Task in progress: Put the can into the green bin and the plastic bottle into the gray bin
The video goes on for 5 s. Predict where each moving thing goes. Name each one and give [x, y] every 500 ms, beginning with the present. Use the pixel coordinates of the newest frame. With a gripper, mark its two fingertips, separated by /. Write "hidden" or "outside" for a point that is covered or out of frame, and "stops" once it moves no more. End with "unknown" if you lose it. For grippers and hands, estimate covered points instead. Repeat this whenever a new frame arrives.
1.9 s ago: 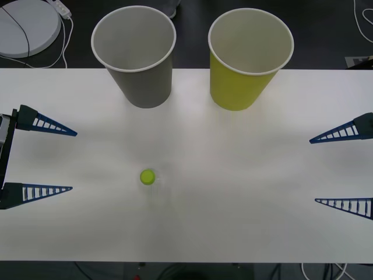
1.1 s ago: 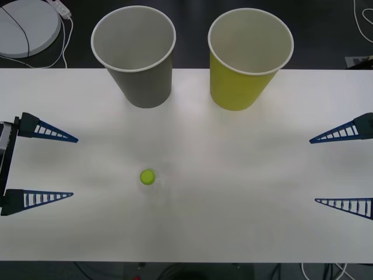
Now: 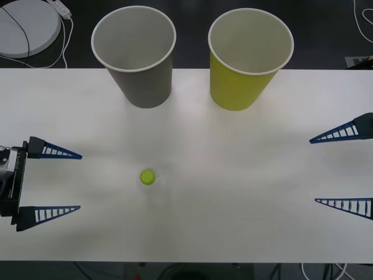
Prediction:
clear plastic bottle with green cap: [153, 183] [153, 183] [153, 183] [153, 183] [153, 183] [153, 183] [152, 183] [149, 181] [137, 175] [112, 166] [86, 157]
robot's left gripper: [79, 206]/[81, 160] [95, 210]/[95, 164] [117, 211]/[114, 167] [137, 210]/[132, 167] [155, 204]/[148, 162] [167, 203]/[159, 161] [169, 193]/[164, 170] [167, 184]/[166, 178] [162, 177]/[160, 171] [144, 166]/[142, 160] [108, 151]/[106, 146]

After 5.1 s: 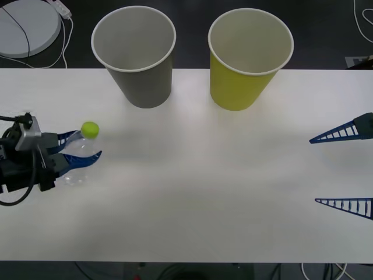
clear plastic bottle with green cap: [79, 155] [57, 144] [31, 131] [16, 116] [9, 95] [9, 75] [17, 54] [29, 37] [49, 25] [69, 13] [97, 5]
robot's left gripper: [100, 148]/[98, 142] [78, 136]/[75, 131] [53, 123]/[50, 118] [41, 109]/[38, 104] [31, 89]/[28, 84] [32, 72]/[30, 66] [42, 53]/[40, 48] [54, 37]/[51, 32] [74, 25]/[72, 20] [96, 10]/[94, 6] outside

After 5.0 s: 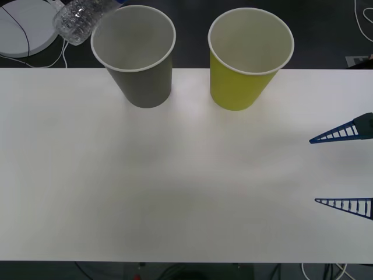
clear plastic bottle with green cap: [97, 5] [118, 2] [127, 2] [139, 17] hidden hidden hidden hidden hidden hidden hidden
robot's left gripper: outside outside outside outside [166, 1]/outside [152, 4]/outside [119, 27]/outside [83, 61]/[80, 27] [71, 88]/[75, 52] [76, 109]/[82, 71] [87, 121]/[92, 82]

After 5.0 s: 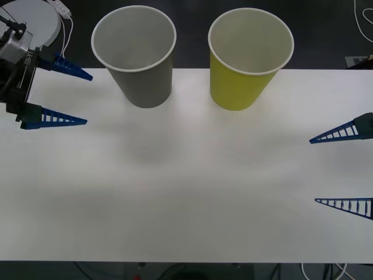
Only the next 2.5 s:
robot's left gripper: [87, 121]/[92, 82] [95, 132]/[96, 89] [92, 149]/[93, 102] [81, 171]/[83, 120] [71, 178]/[74, 126] [67, 184]/[70, 130]

